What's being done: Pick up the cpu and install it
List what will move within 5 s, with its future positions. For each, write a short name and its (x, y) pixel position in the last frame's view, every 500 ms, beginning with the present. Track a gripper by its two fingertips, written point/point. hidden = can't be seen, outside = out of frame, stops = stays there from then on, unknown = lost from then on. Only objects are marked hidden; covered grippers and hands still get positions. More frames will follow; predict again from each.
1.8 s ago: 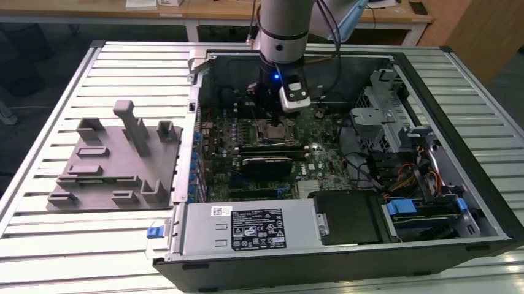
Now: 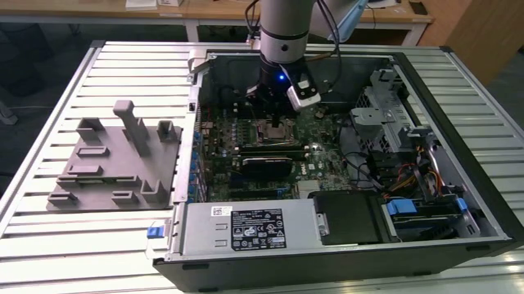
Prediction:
gripper: (275, 125)/(275, 125) (275, 125)/(275, 125) (275, 125)/(275, 125) (275, 125)/(275, 125) (273, 125)/(272, 125) (270, 126)/(270, 126) (268, 127)/(268, 127) (266, 128)/(266, 128) stops

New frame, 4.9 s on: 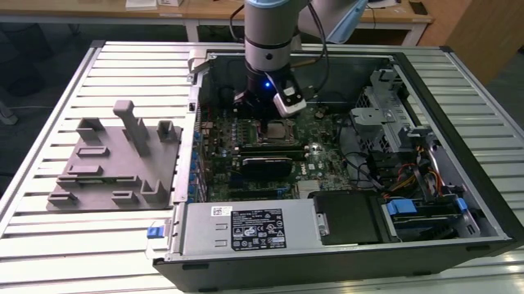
gripper: (264, 129)/(264, 129) (263, 129)/(263, 129) (262, 129)/(262, 129) (262, 130)/(262, 130) (262, 130)/(262, 130) (262, 130)/(262, 130) (262, 130)/(262, 130) (262, 129)/(262, 129) (262, 126)/(262, 126) (263, 123)/(262, 123) (263, 118)/(263, 118)

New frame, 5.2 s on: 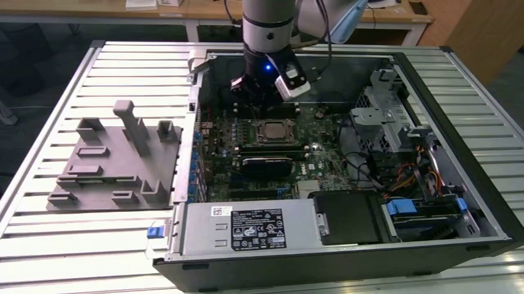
gripper: (263, 117)/(263, 117) (263, 114)/(263, 114) (264, 114)/(263, 114) (269, 114)/(269, 114) (275, 114)/(275, 114) (278, 114)/(278, 114) stops

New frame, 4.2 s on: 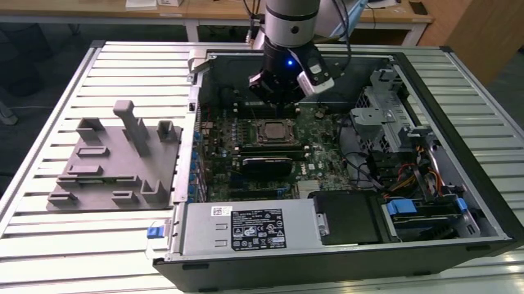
gripper: (279, 115)/(279, 115) (279, 114)/(279, 114) (279, 113)/(279, 113) (279, 113)/(279, 113) (278, 113)/(277, 113) (272, 113)/(272, 113) (264, 113)/(264, 113) (256, 114)/(256, 114) (249, 114)/(249, 114) (244, 111)/(244, 111) (242, 107)/(241, 107)

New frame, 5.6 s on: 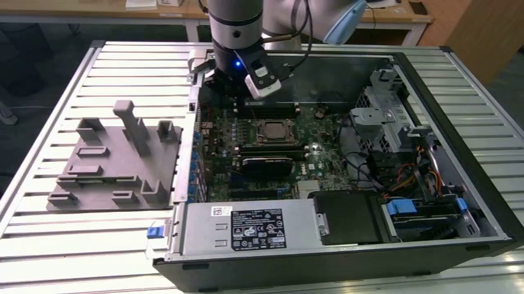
metal CPU socket lever: (253, 112) (253, 112) (253, 112) (253, 112) (254, 111) (258, 111) (268, 113) stops
gripper: (241, 106)/(241, 106) (241, 106)/(240, 106) (240, 102)/(240, 102) (241, 102)/(240, 102) (243, 103)/(243, 103) (250, 103)/(249, 103) (258, 103)/(258, 103) (264, 103)/(264, 103) (265, 104)/(264, 104) (267, 105)/(267, 105) (269, 106)/(269, 106)

